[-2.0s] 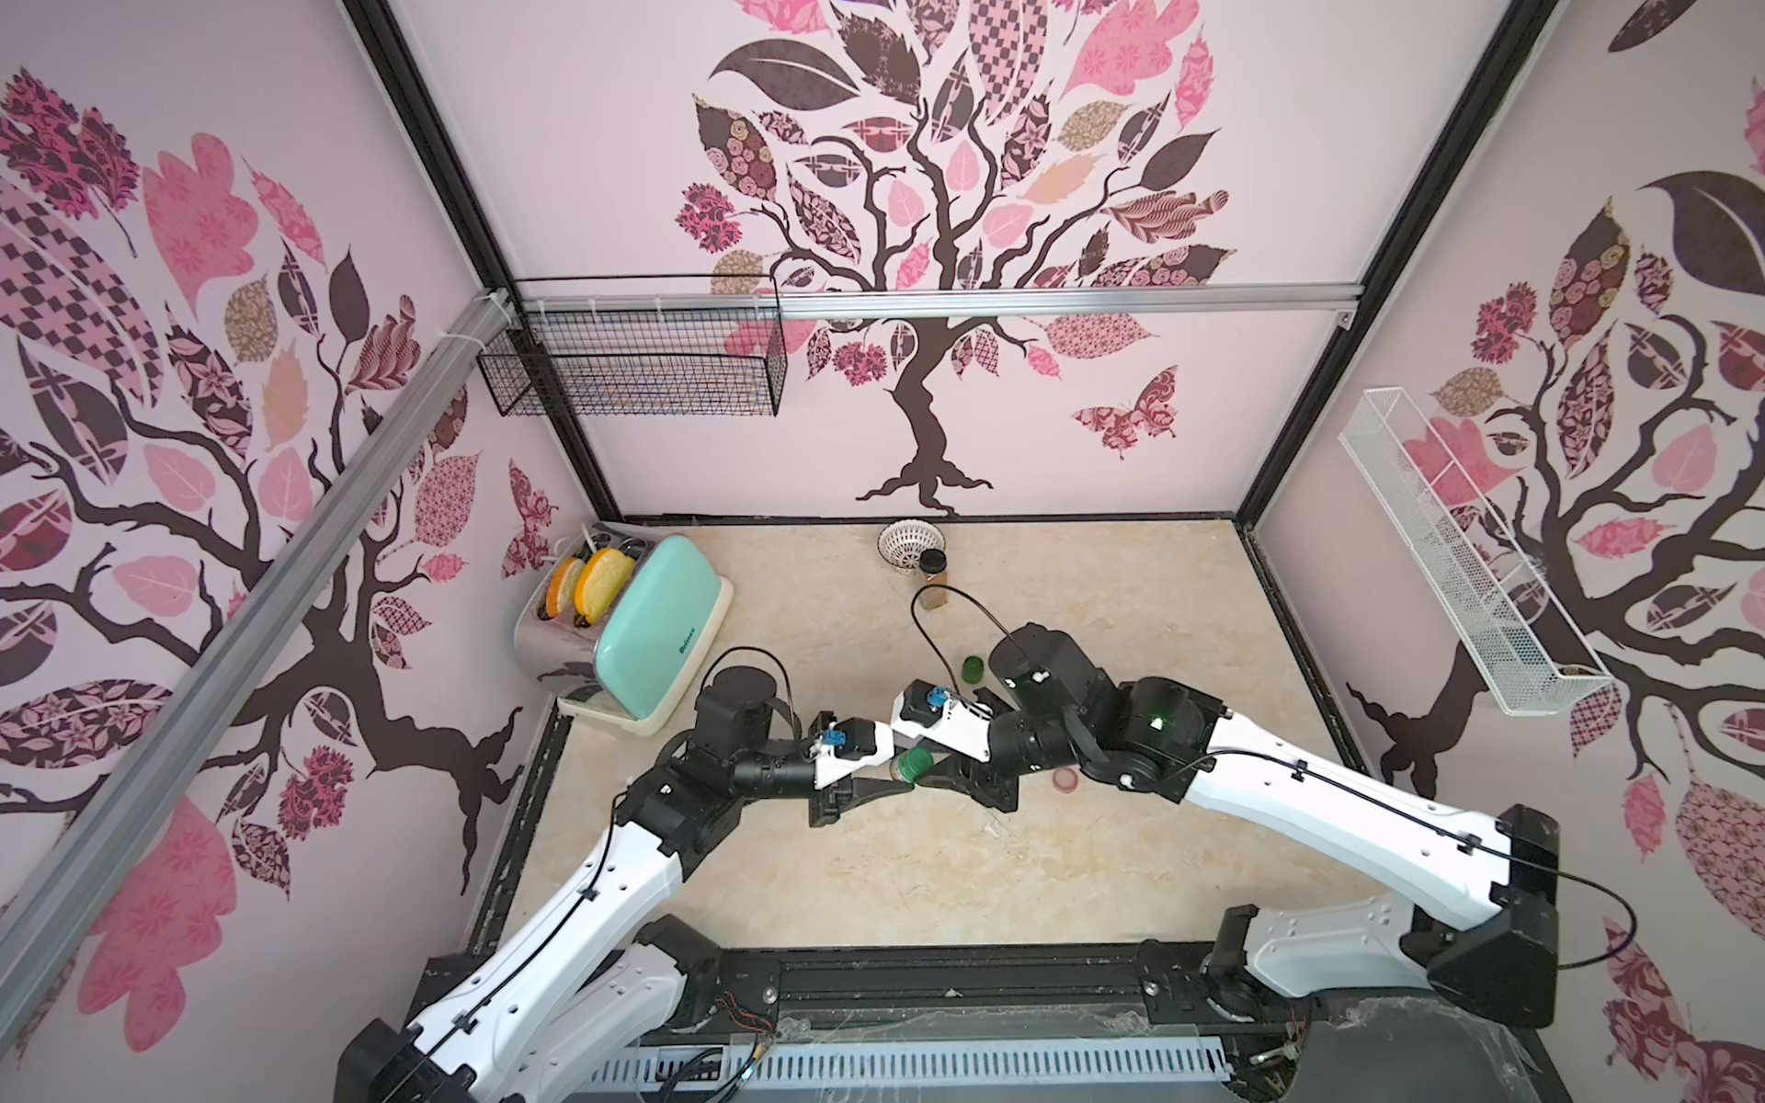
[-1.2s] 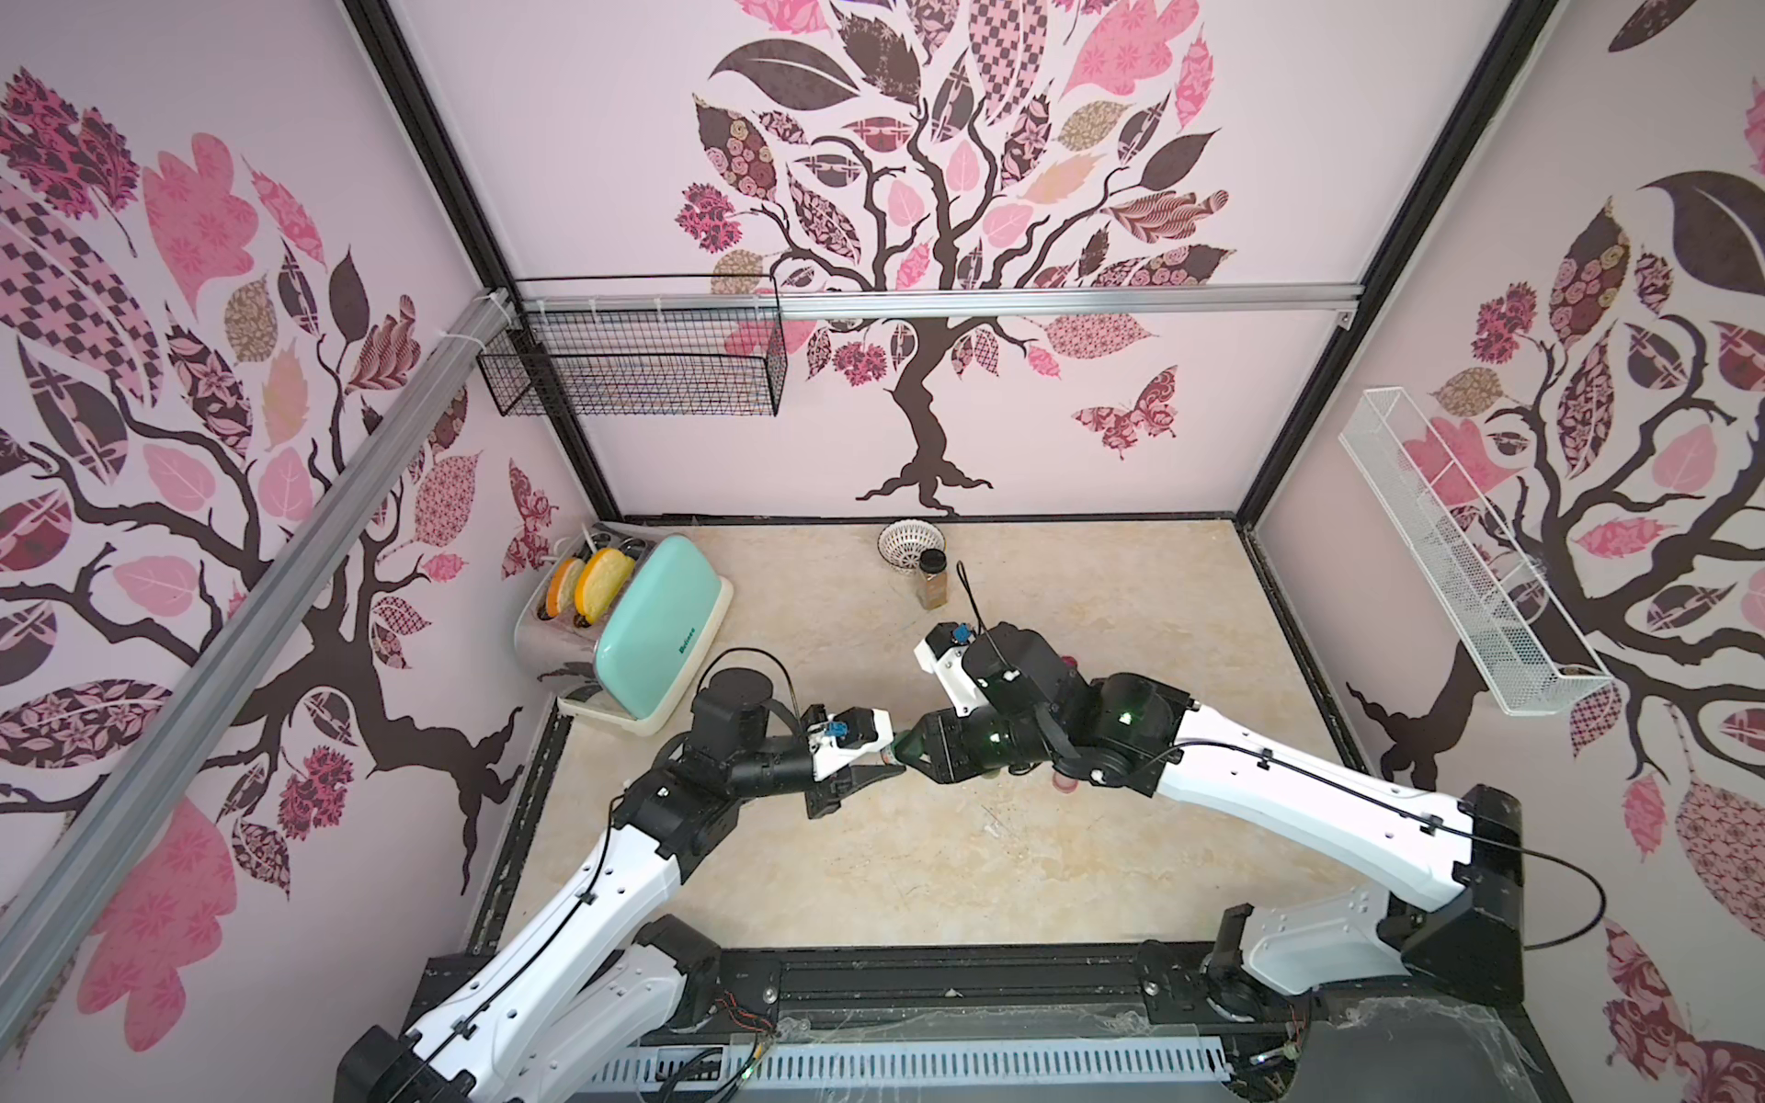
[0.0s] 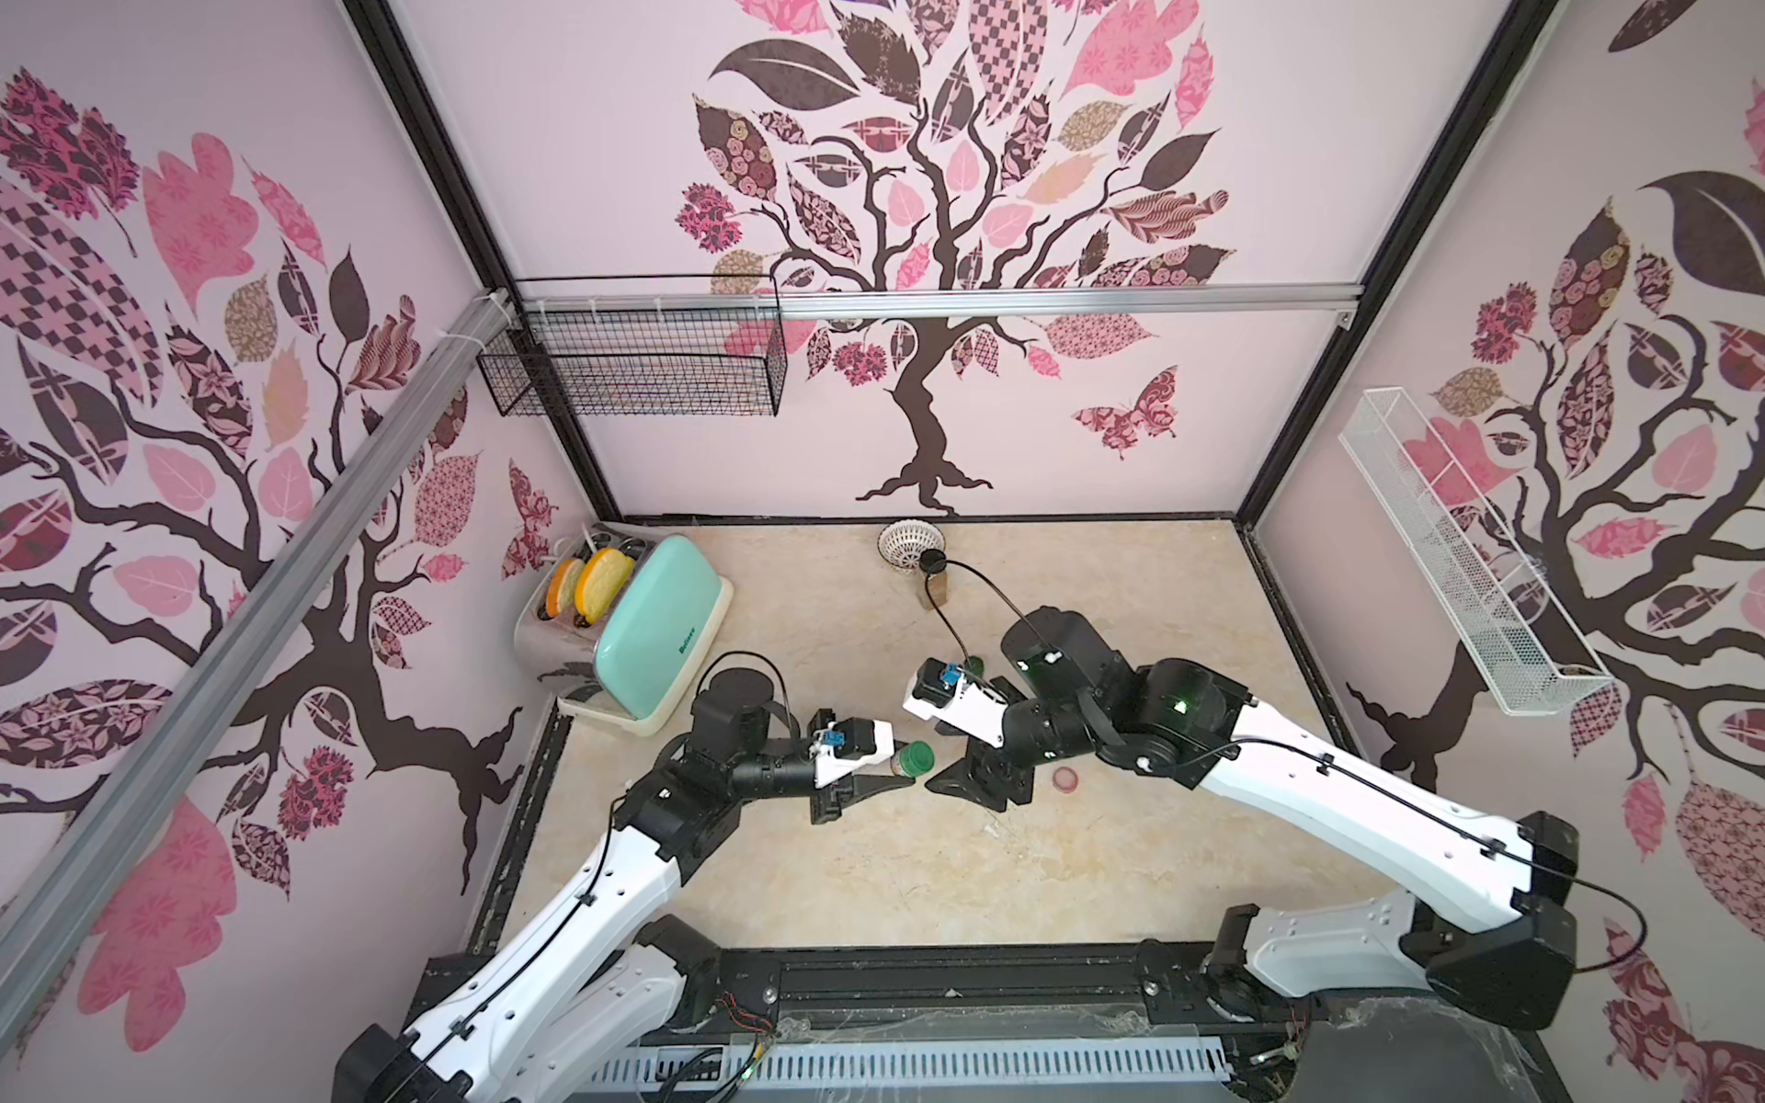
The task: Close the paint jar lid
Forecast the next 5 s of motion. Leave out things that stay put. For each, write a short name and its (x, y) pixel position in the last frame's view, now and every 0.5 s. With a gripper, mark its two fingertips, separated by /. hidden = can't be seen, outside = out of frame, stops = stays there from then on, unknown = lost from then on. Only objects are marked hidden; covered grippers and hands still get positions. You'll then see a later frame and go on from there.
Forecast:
robot's right gripper: (930, 784)/(940, 732) (915, 781)/(921, 733) (918, 782)/(924, 734) (931, 782)/(934, 733) (913, 779)/(916, 737) (913, 775)/(916, 744) (918, 780)/(922, 737) (918, 774)/(921, 748) (911, 769)/(918, 747) (895, 758)/(912, 748) (920, 743)/(946, 707)

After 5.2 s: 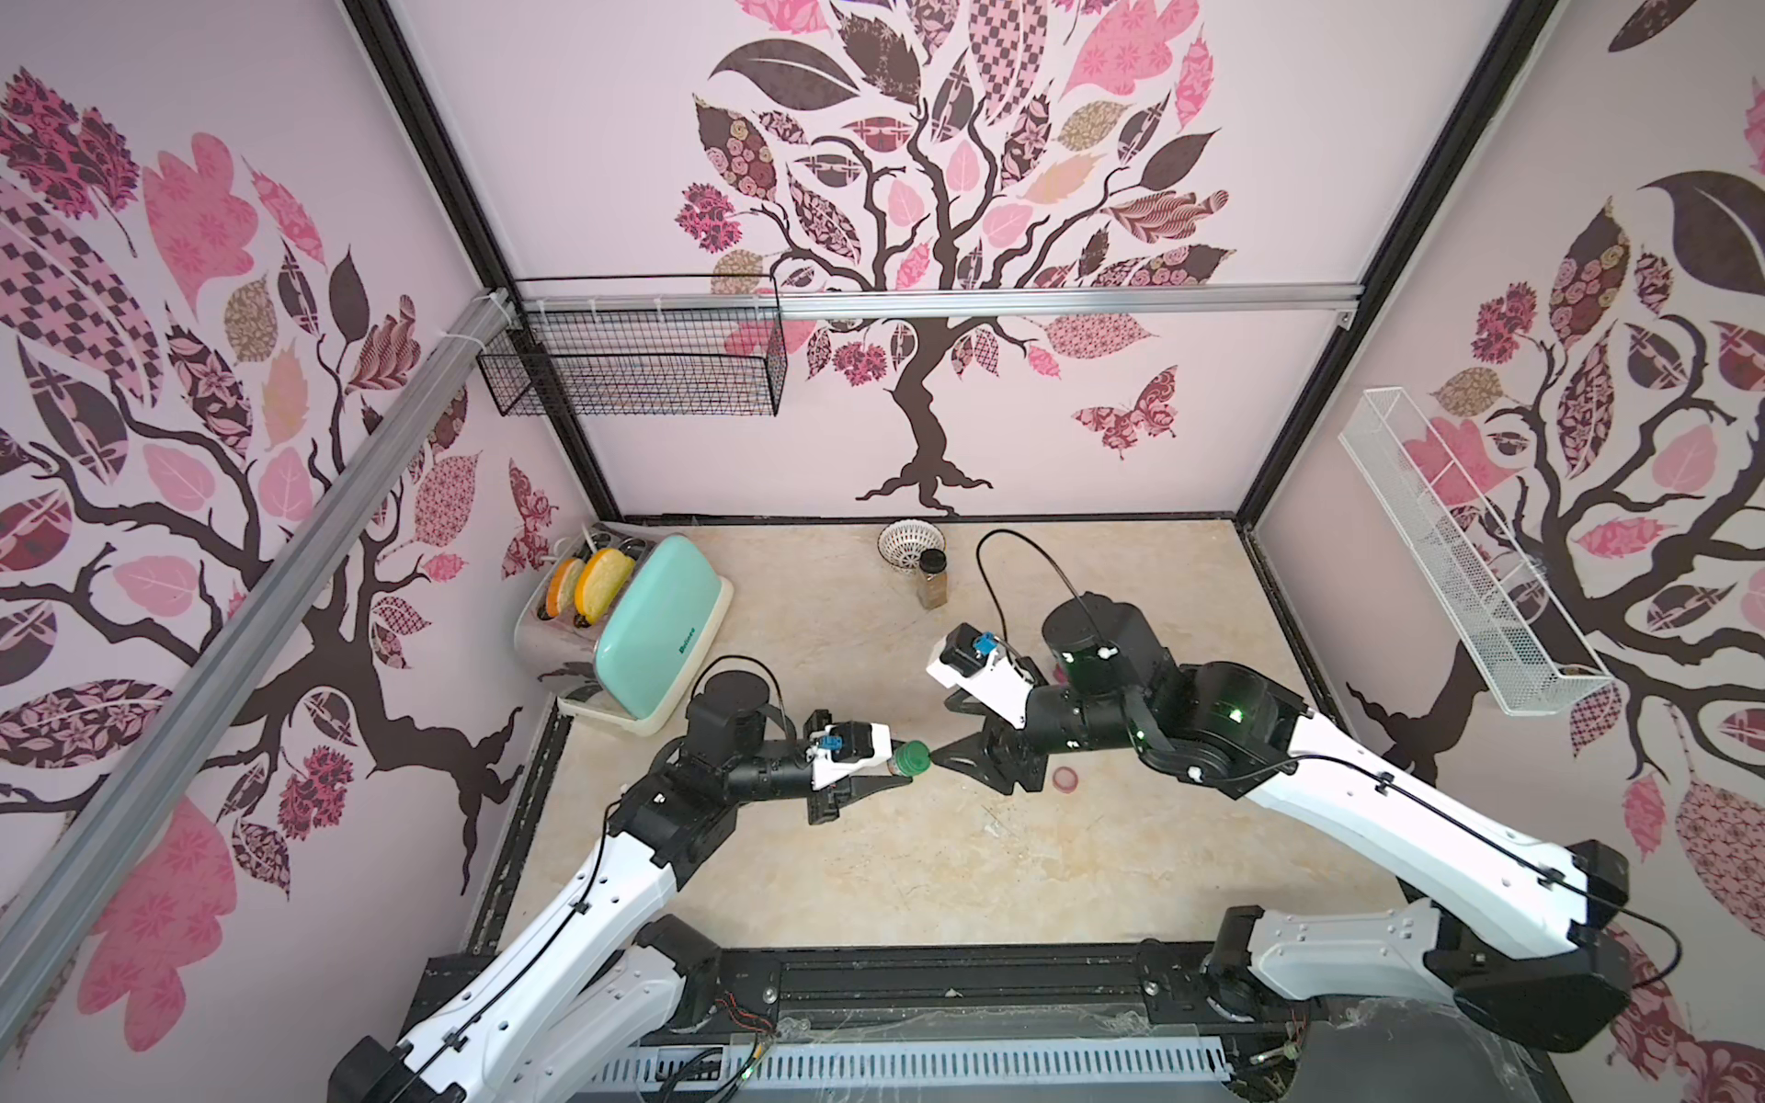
robot's left gripper: (906, 748)/(909, 776) (907, 749)/(910, 777) (907, 749)/(910, 777) (906, 746)/(909, 774) (906, 746)/(910, 774) (907, 748)/(910, 776) (907, 748)/(910, 776) (902, 742)/(906, 770) (897, 740)/(902, 767) (890, 710)/(906, 777) (840, 666)/(886, 741)
robot's right gripper: (932, 757)/(947, 708) (915, 788)/(919, 741) (912, 775)/(915, 748) (906, 768)/(918, 748) (933, 781)/(945, 719) (918, 789)/(921, 740) (913, 773)/(916, 747) (904, 759)/(916, 740) (896, 752)/(913, 741) (896, 730)/(914, 719) (898, 675)/(917, 667)

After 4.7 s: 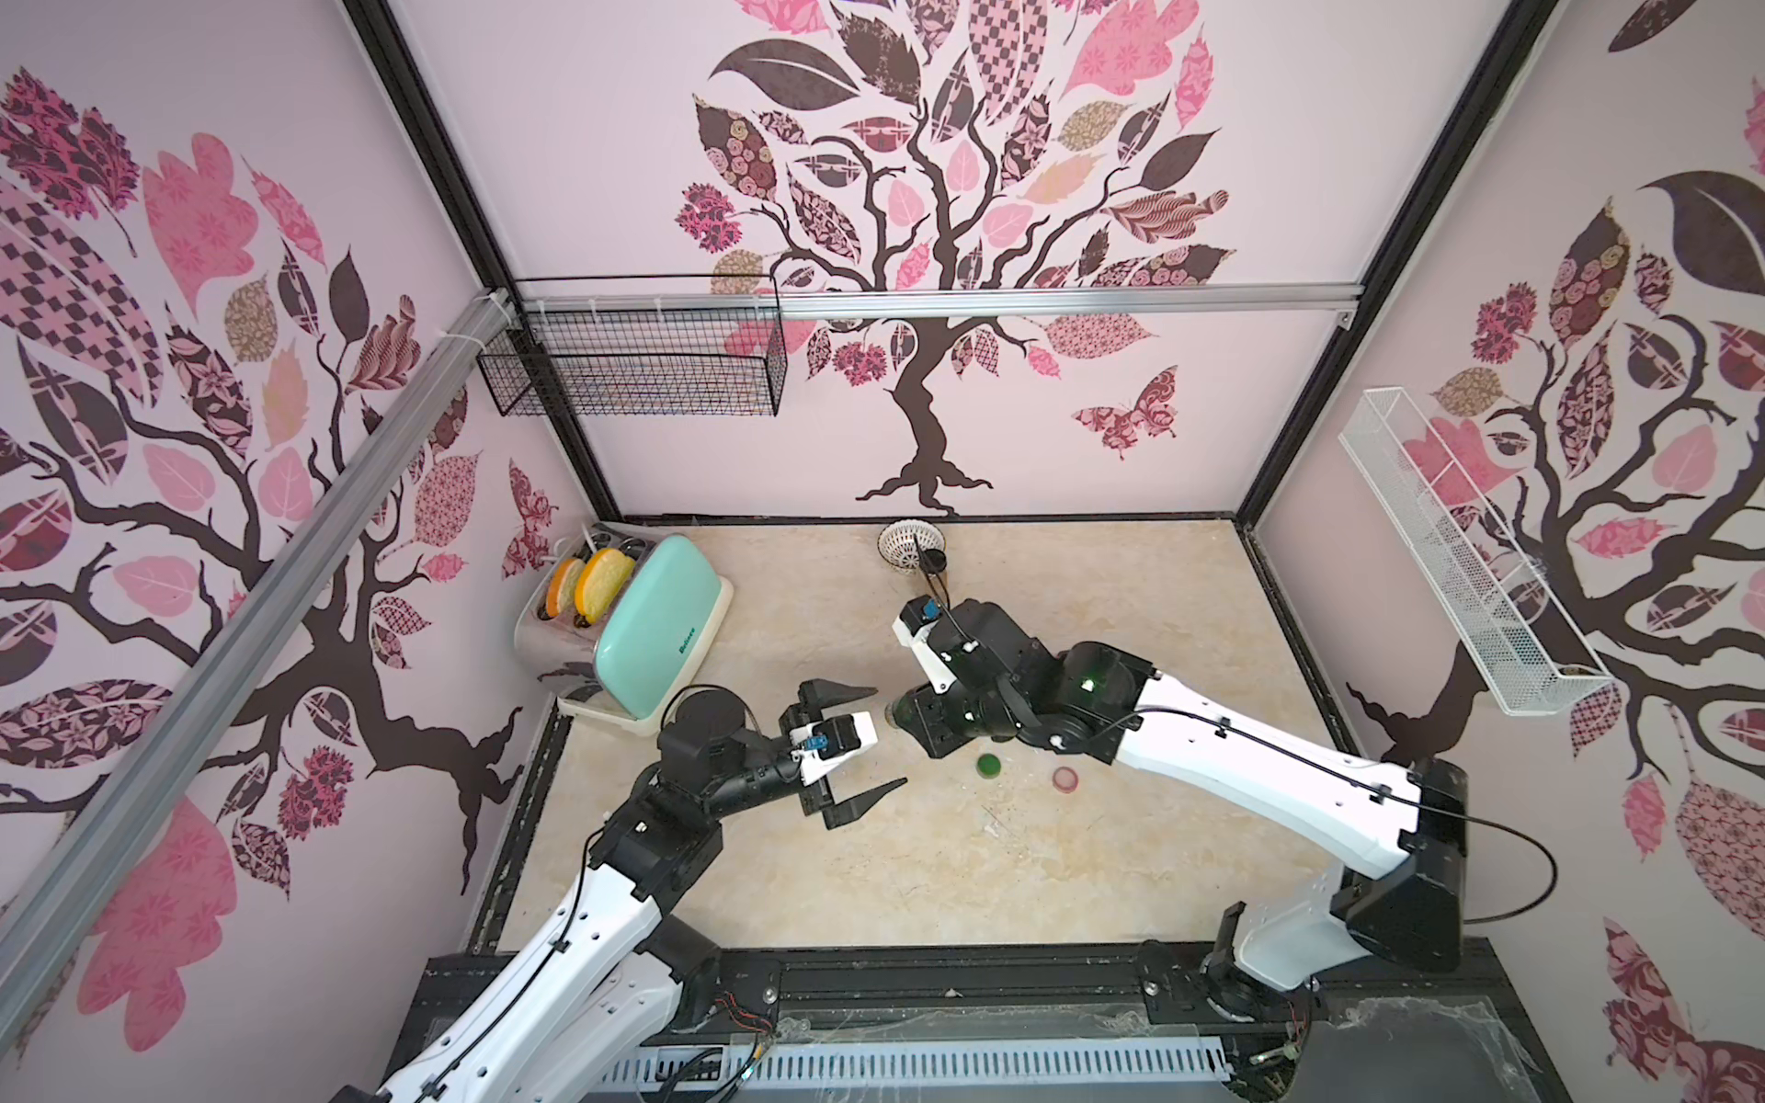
light green paint jar with lid: (902, 714) hidden hidden hidden (899, 676) stops
robot's left gripper: (876, 692)/(904, 777) (825, 657)/(877, 726) (821, 653)/(875, 721) (821, 653)/(875, 721) (817, 650)/(874, 716) (794, 639)/(860, 686) (778, 624)/(851, 658) (768, 623)/(843, 653) (767, 623)/(842, 652) (814, 639)/(877, 683) (926, 685)/(959, 753)
robot's right gripper: (899, 713)/(918, 703) (895, 677)/(914, 669) (896, 682)/(913, 675) (891, 677)/(912, 667) (892, 645)/(949, 624) (953, 644)/(1005, 631) (955, 662)/(993, 652) (961, 671)/(986, 664) (963, 673)/(981, 668) (975, 639)/(994, 635) (991, 690)/(1008, 687)

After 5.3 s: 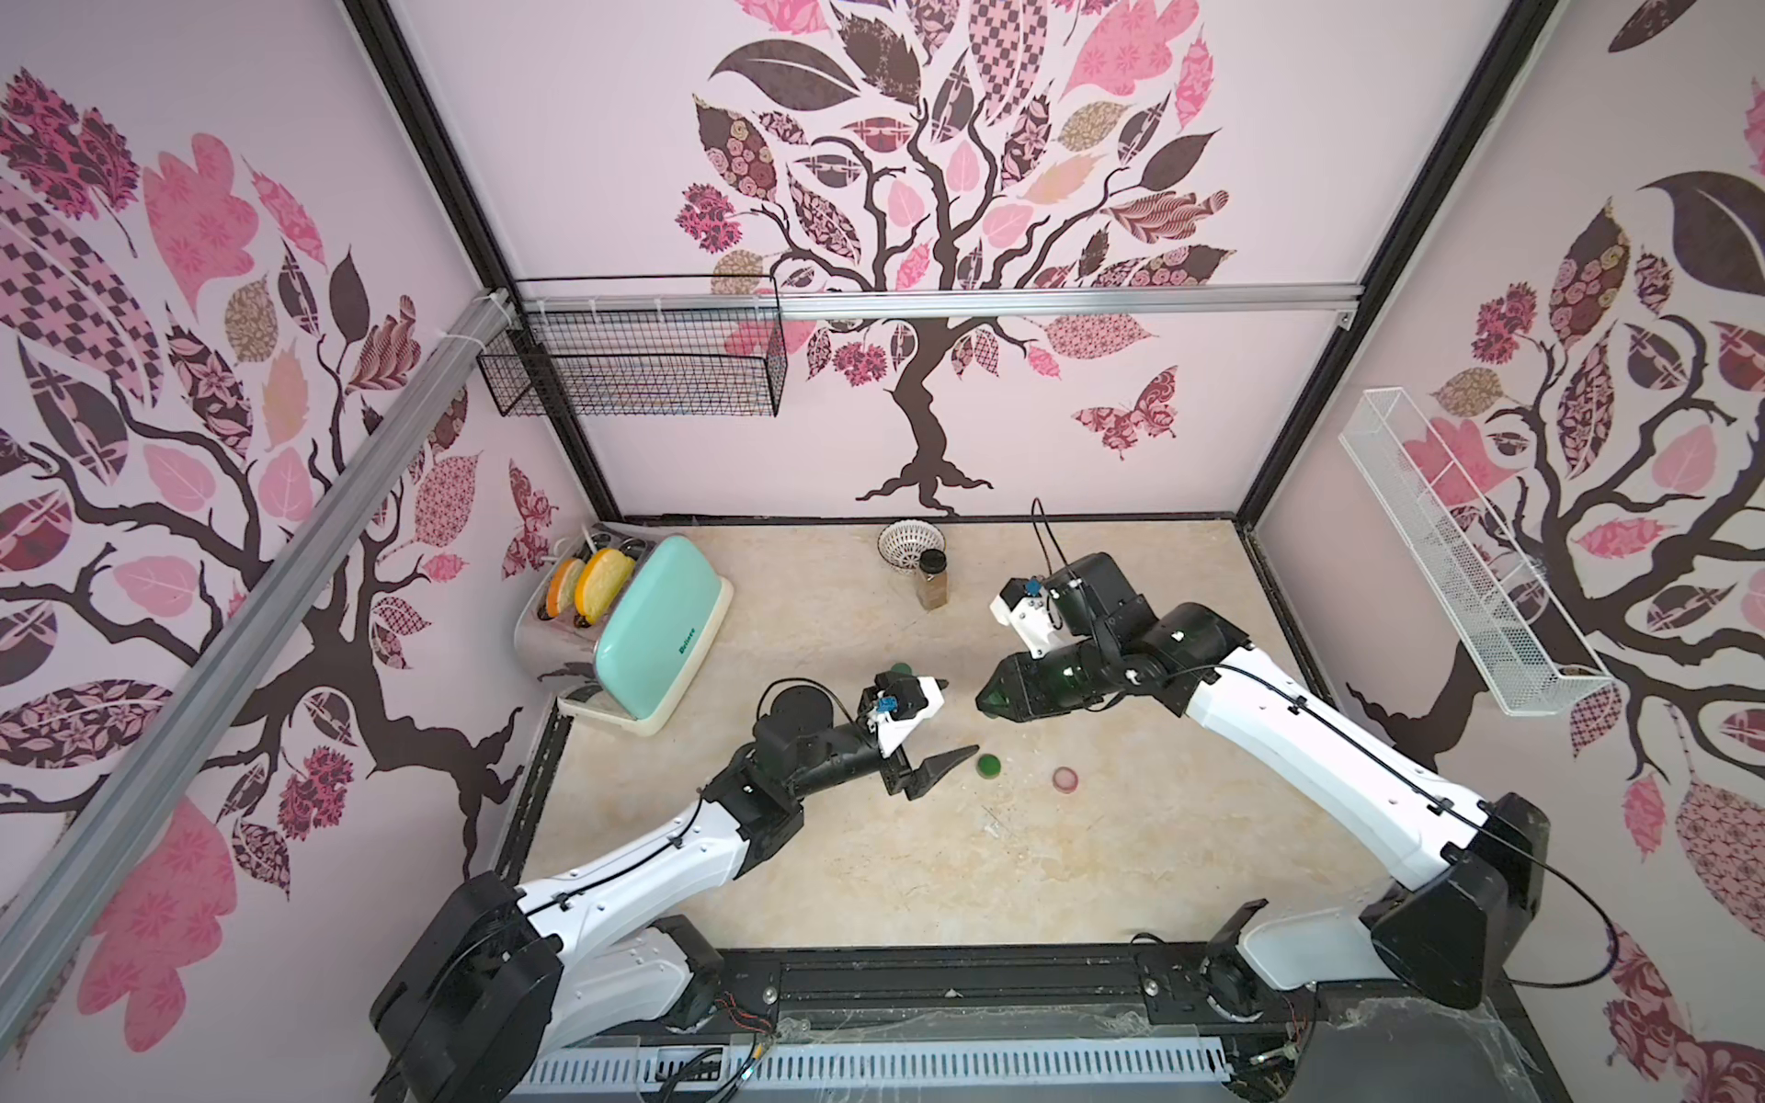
dark green paint jar: (990, 703) (975, 718) (974, 717) (973, 717) (971, 717) (971, 717) (941, 711) (902, 687) stops
robot's left gripper: (947, 683)/(975, 745) (955, 682)/(980, 735) (960, 690)/(982, 734) (965, 692)/(984, 731) (970, 696)/(985, 727) (973, 703)/(983, 727) (939, 706)/(952, 729) (891, 677)/(907, 697) stops
robot's right gripper: (979, 704)/(995, 701) (963, 720)/(980, 717) (963, 718)/(980, 714) (961, 720)/(979, 716) (960, 718)/(978, 715) (956, 716)/(986, 711) (983, 666)/(1042, 656) (990, 720)/(1043, 705) (972, 765)/(1016, 743) (974, 772)/(1008, 755) (979, 770)/(1002, 759)

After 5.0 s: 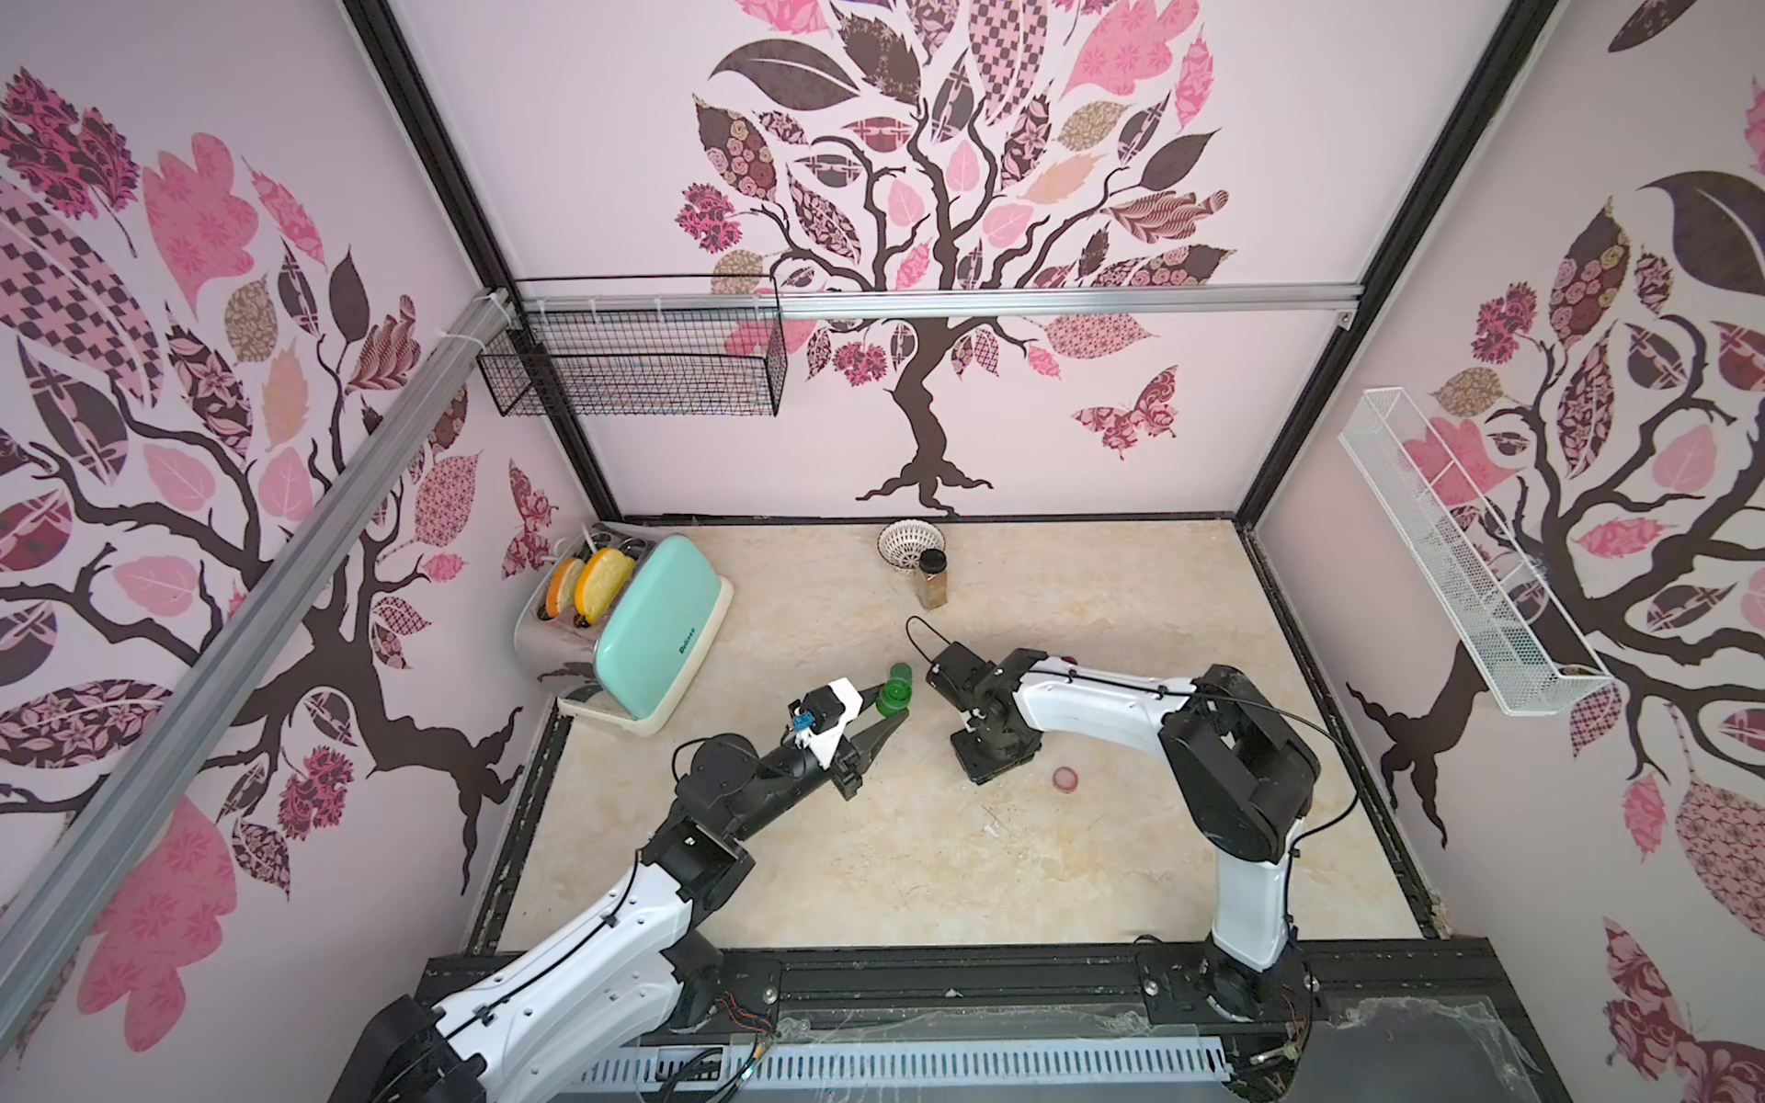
dark green paint jar: (893, 698) (898, 702) (920, 718) (937, 731) (935, 739) stops
robot's left gripper: (888, 688)/(905, 709) (891, 692)/(907, 713) (917, 707)/(929, 731) (936, 721)/(944, 747) (937, 728)/(945, 754) stops
robot's right gripper: (979, 770)/(1002, 759) (982, 768)/(1000, 760) (977, 691)/(995, 681) (965, 716)/(979, 705) (948, 732)/(962, 721) (942, 740)/(956, 729) (933, 742)/(947, 730) (944, 740)/(959, 726) (938, 745)/(953, 731) stops

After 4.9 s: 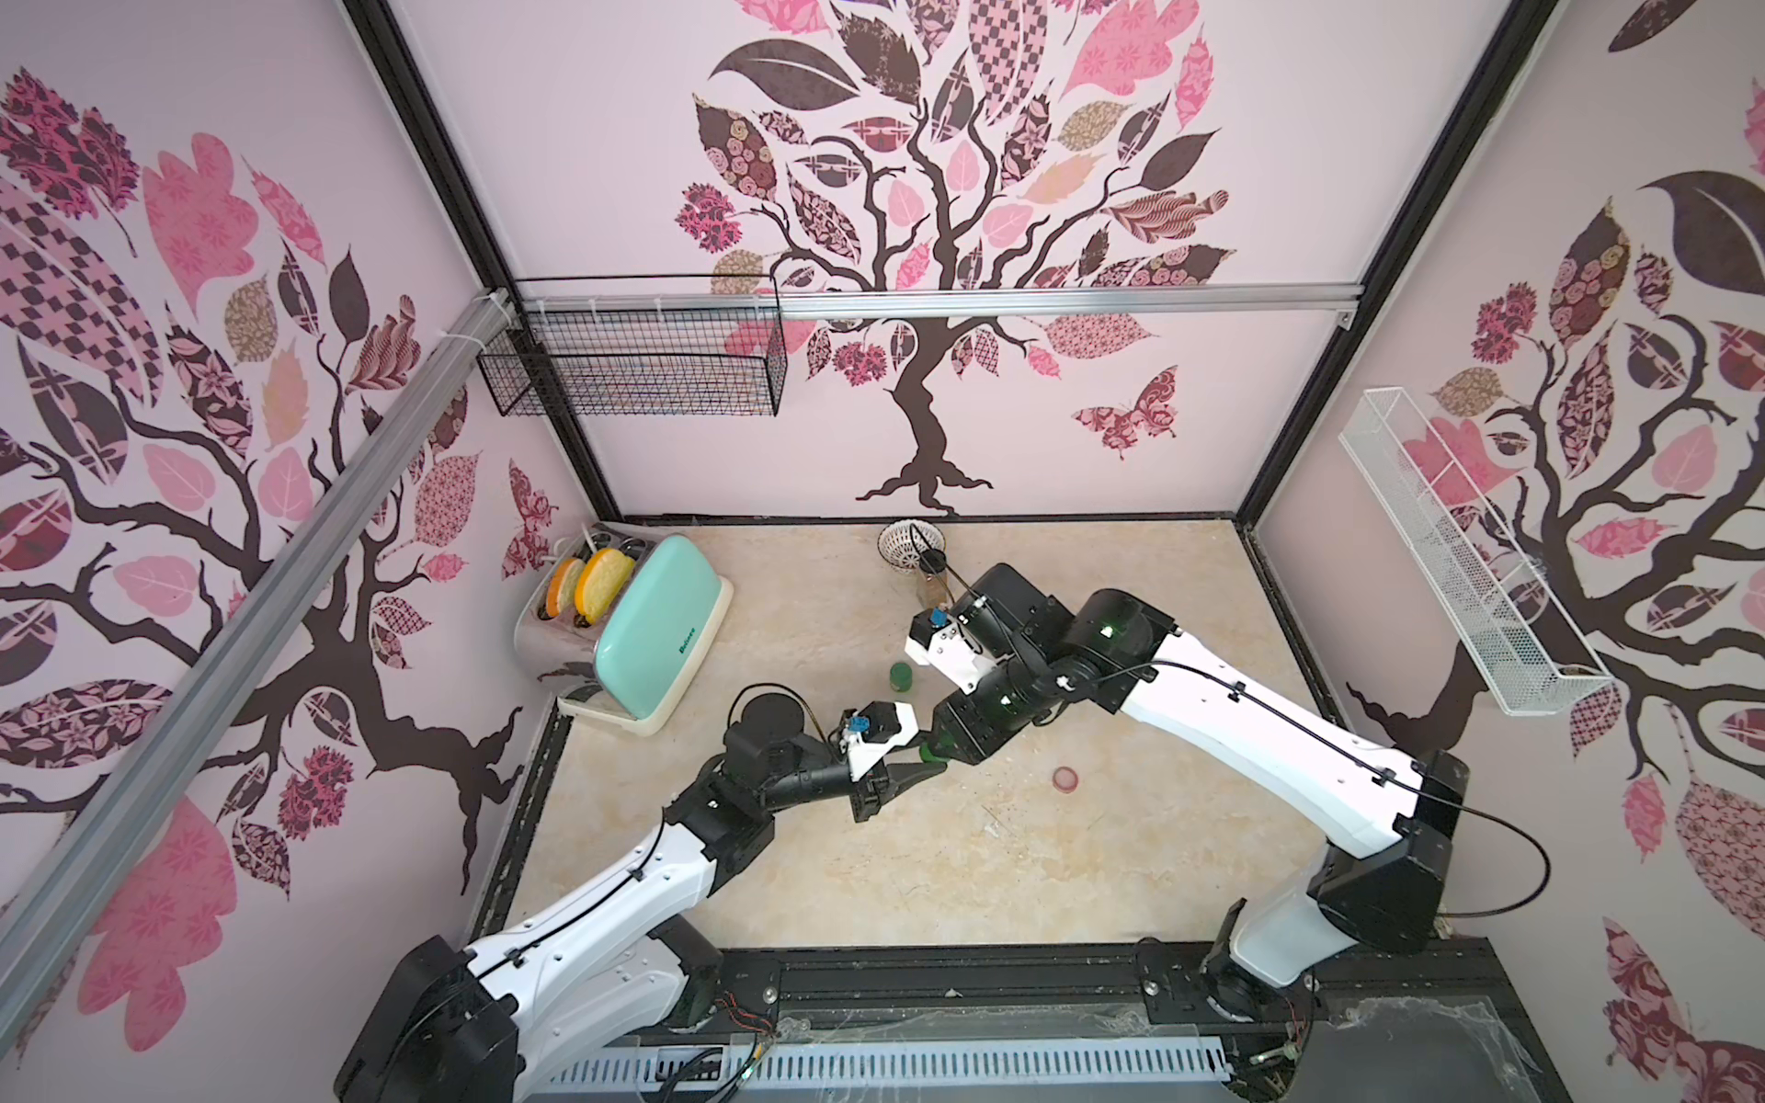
robot's right gripper: (931, 751)/(951, 735) (922, 749)/(953, 724) (943, 728)/(988, 677) (973, 781)/(985, 717) (964, 798)/(959, 739) (956, 801)/(950, 756) (950, 791)/(948, 764) (929, 769)/(937, 748) (911, 755)/(928, 747) (903, 748)/(930, 743) (908, 716)/(955, 704)

